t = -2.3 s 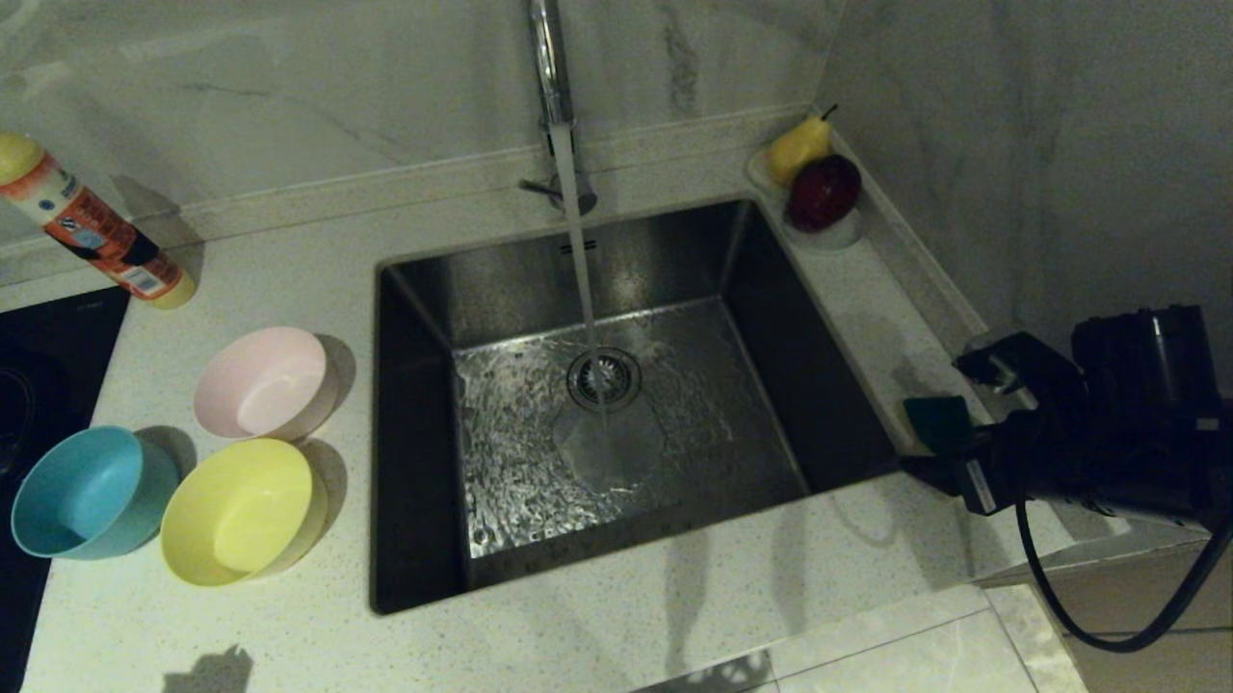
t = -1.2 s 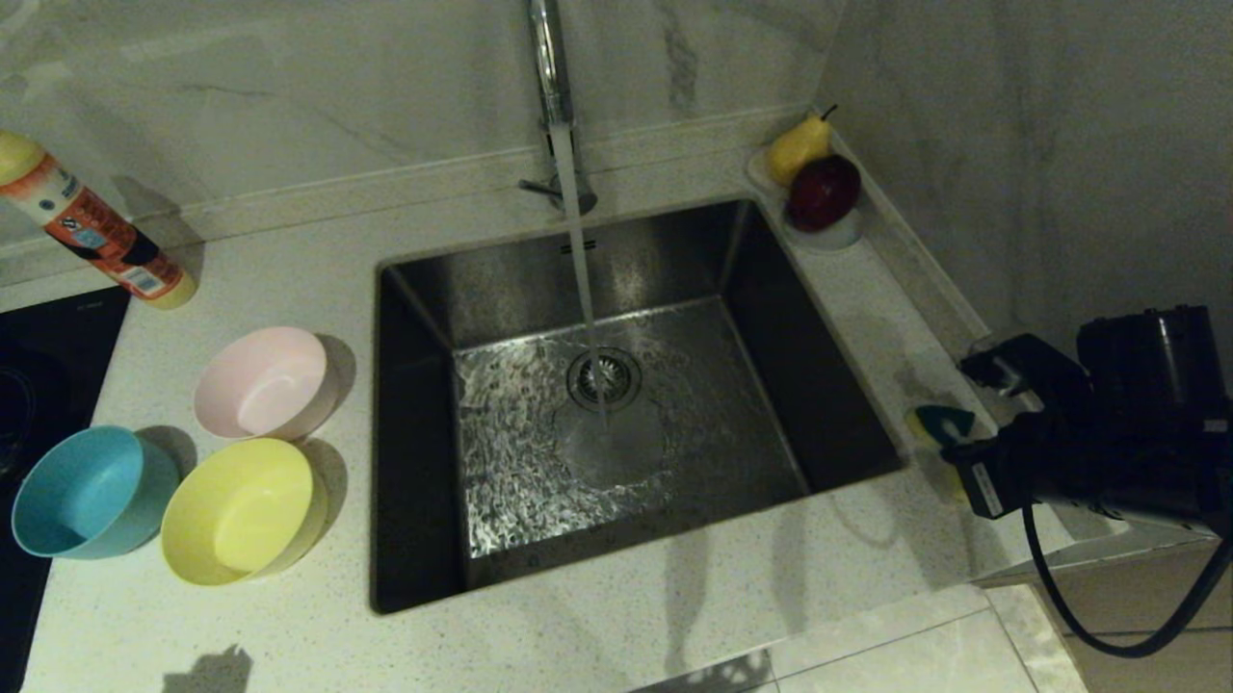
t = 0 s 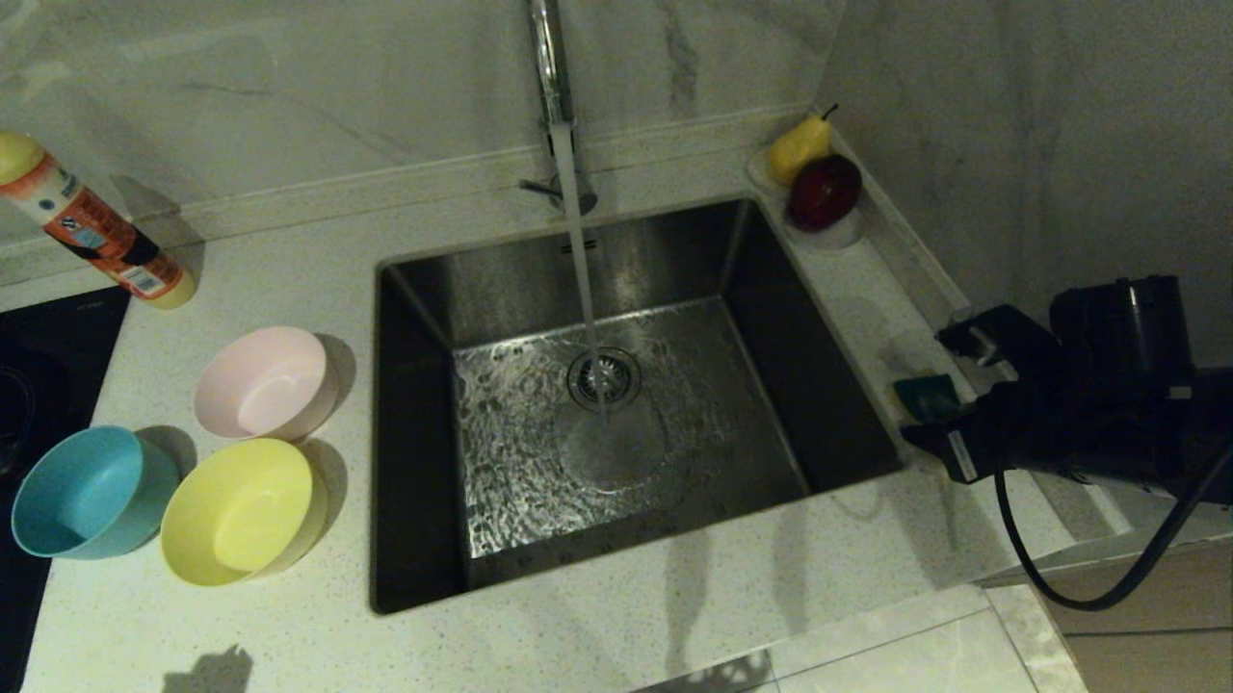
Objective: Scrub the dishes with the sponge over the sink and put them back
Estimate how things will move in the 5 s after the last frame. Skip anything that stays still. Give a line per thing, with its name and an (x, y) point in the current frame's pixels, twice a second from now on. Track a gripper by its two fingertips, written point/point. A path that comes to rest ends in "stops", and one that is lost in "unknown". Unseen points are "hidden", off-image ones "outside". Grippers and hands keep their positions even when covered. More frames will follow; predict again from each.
yellow and green sponge: (936, 418) (938, 418) (938, 418) (940, 413) (945, 401) (950, 390) (963, 371) (983, 344) (984, 336) (933, 341) (859, 368)
robot's right gripper: (908, 439)/(957, 419) (904, 448)/(978, 418) (911, 469)/(994, 434) (911, 475)/(996, 439) (929, 471)/(966, 456) (950, 457)/(952, 456) (952, 394)/(954, 393) (966, 379)/(968, 378) (996, 395)/(997, 394) (937, 404)/(938, 403) (851, 442)/(852, 440)

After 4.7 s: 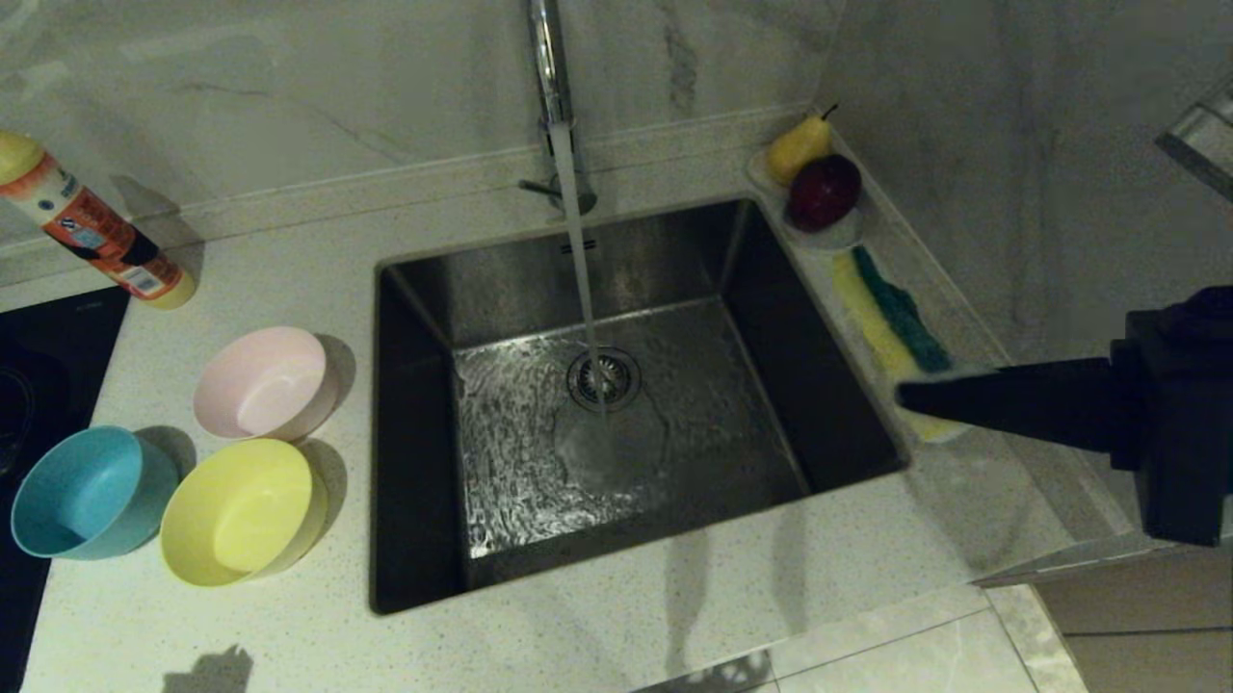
yellow and green sponge: (900, 343) (823, 391) (779, 426) (743, 457) (729, 478) (733, 484) (745, 436) (764, 433) (775, 443) (777, 453) (776, 456)
robot's left gripper: outside outside outside outside outside outside outside outside outside outside/(28, 443) outside/(54, 448)
robot's right gripper: (901, 403)/(902, 401) (827, 457)/(828, 455) (773, 489)/(775, 487) (742, 528)/(744, 525) (755, 549)/(757, 546) (750, 553)/(752, 550) (760, 492)/(762, 490) (779, 490)/(780, 488) (790, 508)/(792, 506) stops

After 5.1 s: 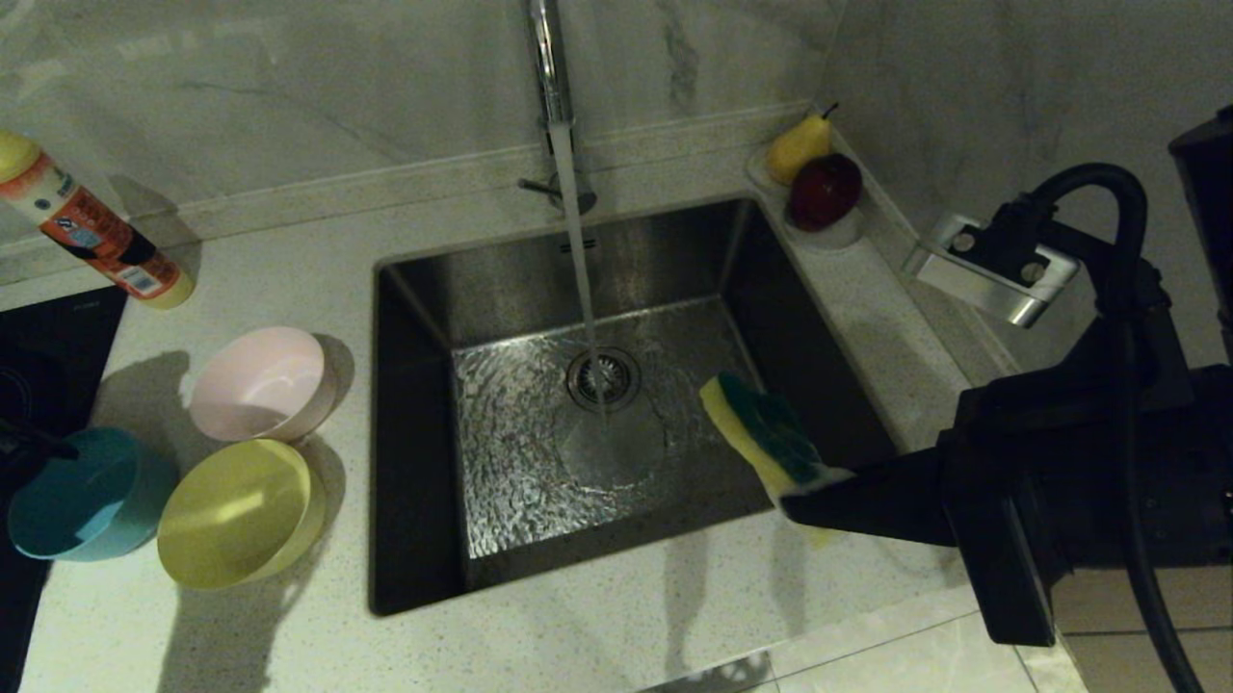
yellow and green sponge: (774, 456) (774, 447) (775, 445) (776, 446) (777, 447) (783, 447) (792, 443) (814, 431) (828, 427) (843, 433) (850, 439)
blue bowl: (94, 493) (94, 493) (87, 485) (78, 476) (58, 461) (3, 383) (0, 243) (254, 218) (482, 283) (557, 315) (569, 318)
robot's left gripper: outside/(63, 454) outside/(94, 467) (10, 565)/(103, 474) (40, 532)/(72, 501) (7, 524)/(10, 521) outside outside (209, 258)/(212, 256) (431, 306)/(433, 305) (509, 331)/(512, 330) (520, 334)/(522, 333)
robot's right gripper: (788, 516)/(790, 514) (789, 504)/(791, 502) (789, 504)/(791, 502) (790, 503)/(792, 501) (792, 503)/(794, 501) (796, 507)/(798, 505) (806, 501)/(807, 499) (825, 492)/(827, 490) (839, 489)/(841, 487) (853, 493)/(854, 491) (866, 502)/(868, 500)

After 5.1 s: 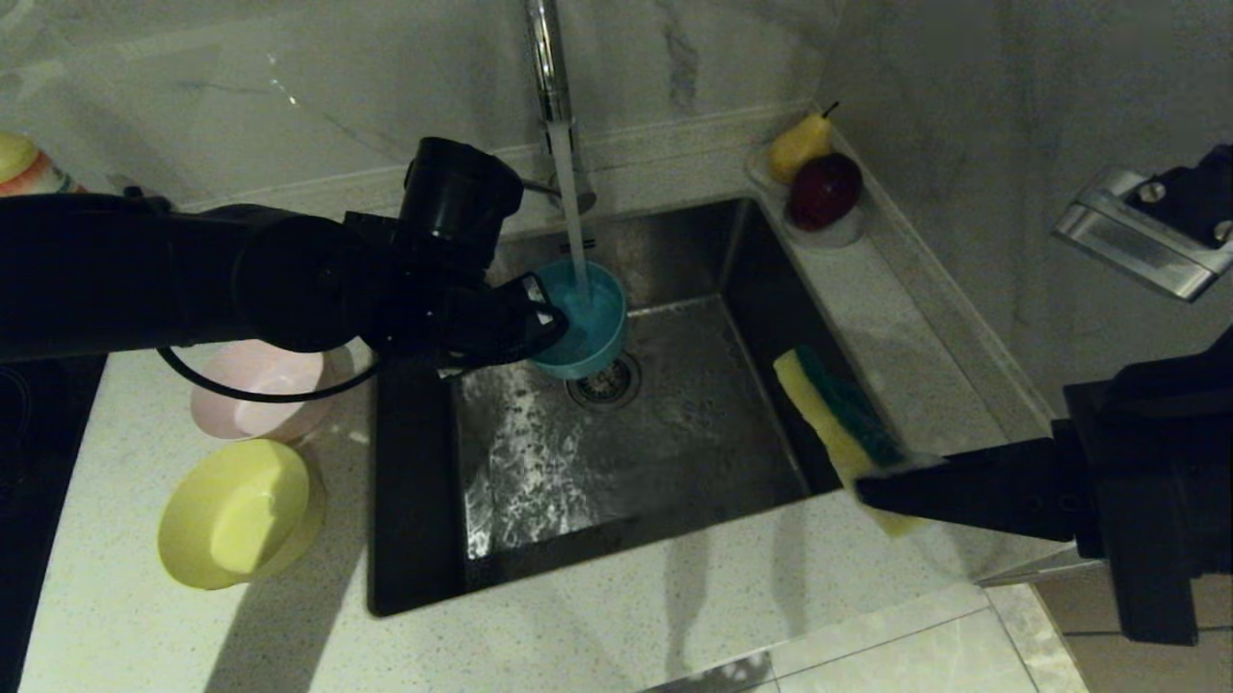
yellow and green sponge: (852, 441) (848, 438) (847, 443) (845, 449) (834, 457) (830, 468) (828, 479) (826, 490) (825, 502) (823, 512) (803, 496)
blue bowl: (570, 318) (570, 315) (563, 311) (548, 306) (476, 272) (426, 197) (379, 115) (333, 37) (303, 17) (307, 59) (422, 307)
robot's left gripper: (521, 335)/(523, 334) (522, 331)/(524, 330) (520, 330)/(523, 329) (493, 323)/(495, 322) (415, 281)/(417, 280) (351, 187)/(354, 186) (311, 104)/(314, 103) outside outside (214, 8)/(217, 7) (370, 319)/(373, 319)
robot's right gripper: (863, 499)/(864, 497) (859, 496)/(860, 494) (856, 504)/(858, 502) (857, 510)/(859, 508) (844, 516)/(845, 514) (844, 529)/(845, 527) (841, 536)/(842, 534) (841, 545)/(842, 543) (842, 557)/(843, 555) (840, 567)/(841, 565) (817, 568)/(818, 565)

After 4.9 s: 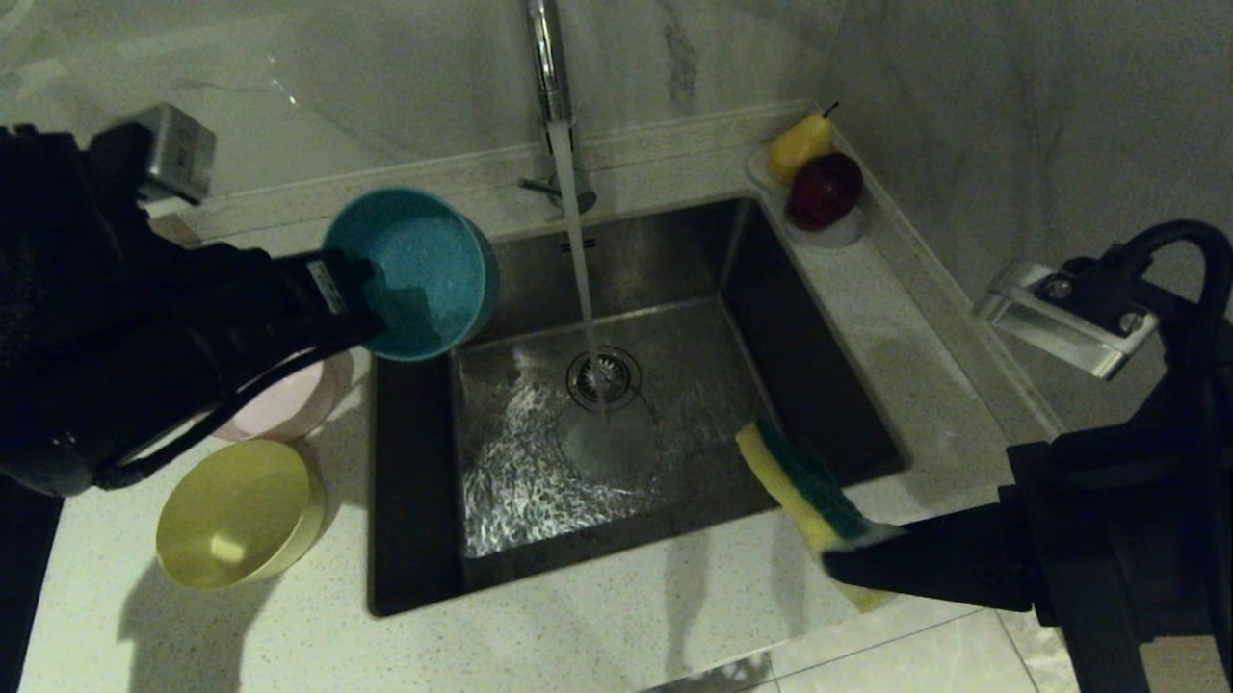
yellow and green sponge: (817, 514) (763, 450) (676, 410) (647, 424) (618, 439) (591, 453) (578, 456) (588, 458) stops
blue bowl: (410, 273) (453, 392) (484, 404) (505, 420) (527, 436) (547, 450) (539, 441) (549, 460) (555, 454) (558, 451) (562, 435)
robot's left gripper: (358, 269)/(361, 268) (400, 391)/(402, 390) (437, 403)/(440, 402) (442, 390)/(445, 389) (480, 435)/(483, 435) (494, 430)/(497, 430) (485, 422)/(489, 422) (499, 433)/(502, 433) (502, 429)/(505, 429) (503, 428)/(506, 428) (508, 409)/(512, 409)
robot's right gripper: (829, 573)/(830, 570) (771, 509)/(773, 508) (671, 453)/(674, 453) (594, 474)/(597, 475) (575, 482)/(578, 483) (576, 486)/(580, 486) (564, 495)/(567, 495) (565, 481)/(568, 482) (576, 476)/(579, 477) (580, 481)/(583, 482) (576, 486)/(579, 487)

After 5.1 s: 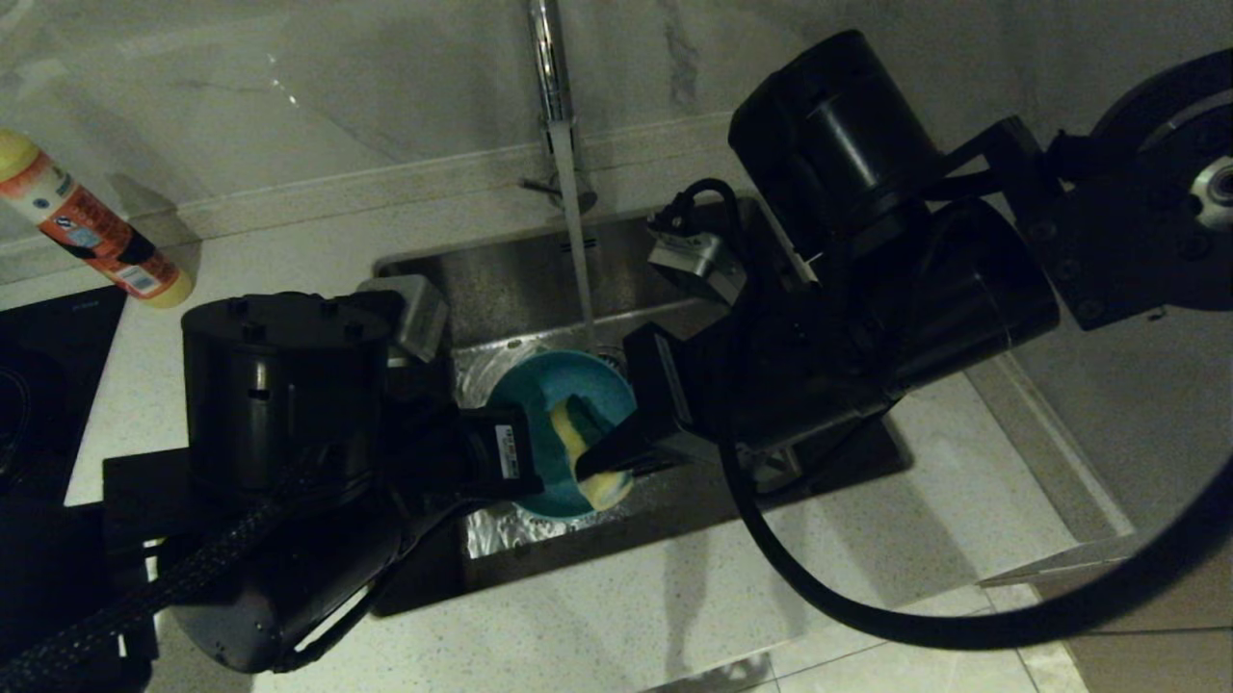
yellow and green sponge: (589, 452) (586, 436) (587, 432) (589, 437) (594, 440) (585, 460) (567, 492) (567, 493) (594, 454) (596, 433) (589, 435)
blue bowl: (562, 433) (564, 451) (567, 467) (563, 481) (557, 478) (555, 461) (555, 440) (554, 436) (552, 443) (544, 452) (537, 450)
robot's left gripper: (508, 411)/(512, 411) (510, 423)/(514, 424) (516, 432)/(519, 433) (510, 447)/(513, 447) (503, 448)/(506, 449) (501, 420)/(504, 421) (502, 408)/(505, 408) (502, 407)/(505, 407) (496, 412)/(499, 412) (489, 427)/(492, 427) (480, 420)/(483, 420)
robot's right gripper: (579, 483)/(581, 484) (576, 461)/(578, 461) (566, 452)/(568, 453) (596, 427)/(599, 428) (609, 442)/(611, 442) (580, 507)/(583, 507) (559, 533)/(561, 533) (548, 538)/(551, 538) (590, 481)/(593, 482) (587, 454)/(590, 455) (566, 465)/(568, 465)

